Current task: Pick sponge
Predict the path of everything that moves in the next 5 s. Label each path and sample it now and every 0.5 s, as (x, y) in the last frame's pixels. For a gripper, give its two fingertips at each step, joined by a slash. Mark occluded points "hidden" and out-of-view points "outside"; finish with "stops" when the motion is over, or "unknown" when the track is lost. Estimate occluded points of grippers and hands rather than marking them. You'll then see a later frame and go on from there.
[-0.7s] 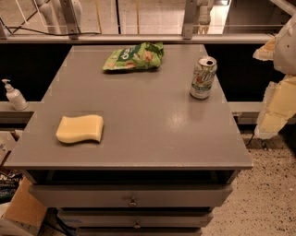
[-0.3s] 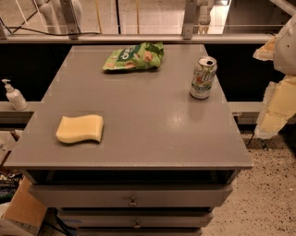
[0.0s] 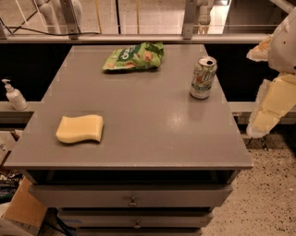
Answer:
yellow sponge: (80, 129) (80, 129) (80, 129) (80, 129) (80, 129) (80, 129) (80, 129) (80, 129) (80, 129) (82, 126) (85, 122)
robot gripper with yellow fingers: (252, 134)/(248, 56) (214, 126)/(217, 55) (168, 124)/(181, 56) (144, 131)/(164, 64) (126, 141)/(151, 73) (110, 149)/(137, 82) (92, 146)/(121, 84) (80, 144)/(111, 87) (76, 143)/(105, 93) (78, 137)/(99, 102) (82, 128)/(95, 108)

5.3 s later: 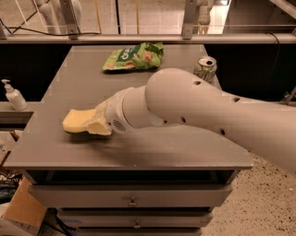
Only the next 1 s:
yellow sponge: (86, 122) (85, 111) (81, 95)
robot gripper with yellow fingers: (84, 125)/(92, 112) (82, 112)/(90, 101) (79, 96)/(87, 86)

